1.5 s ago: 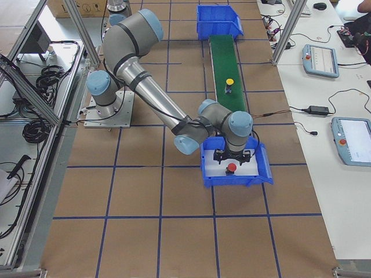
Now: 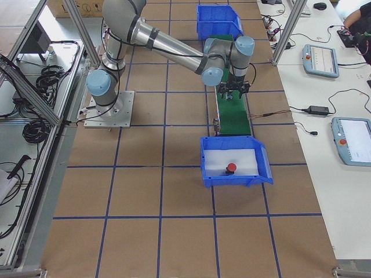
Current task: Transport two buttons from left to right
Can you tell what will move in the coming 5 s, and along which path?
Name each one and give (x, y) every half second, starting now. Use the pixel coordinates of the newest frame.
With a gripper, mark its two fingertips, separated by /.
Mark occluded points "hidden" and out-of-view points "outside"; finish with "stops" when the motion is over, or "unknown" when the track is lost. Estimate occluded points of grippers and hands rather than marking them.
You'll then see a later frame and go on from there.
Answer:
yellow push button: (230, 92) (230, 94) (230, 95) (231, 96) (231, 97) (235, 102) (240, 110) (242, 130) (240, 151) (235, 154) (230, 156)
robot's right gripper: (222, 97)/(239, 98) (223, 97)/(239, 96) (223, 96)/(239, 95) (223, 96)/(239, 95) (226, 100)/(237, 100) (230, 100)/(237, 100) (238, 109)/(245, 108) (242, 138)/(249, 137) (234, 158)/(241, 157) (228, 160)/(234, 160) (225, 160)/(232, 159)

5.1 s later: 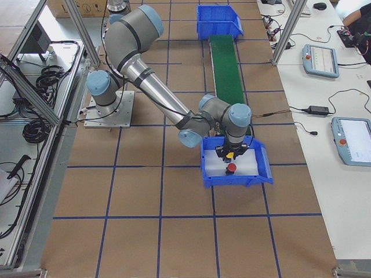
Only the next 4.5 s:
robot's right gripper: (225, 160)/(232, 159) (223, 157)/(241, 155) (215, 133)/(236, 134) (203, 93)/(223, 99) (205, 57)/(219, 65) (207, 40)/(211, 51) (206, 35)/(208, 46) stops

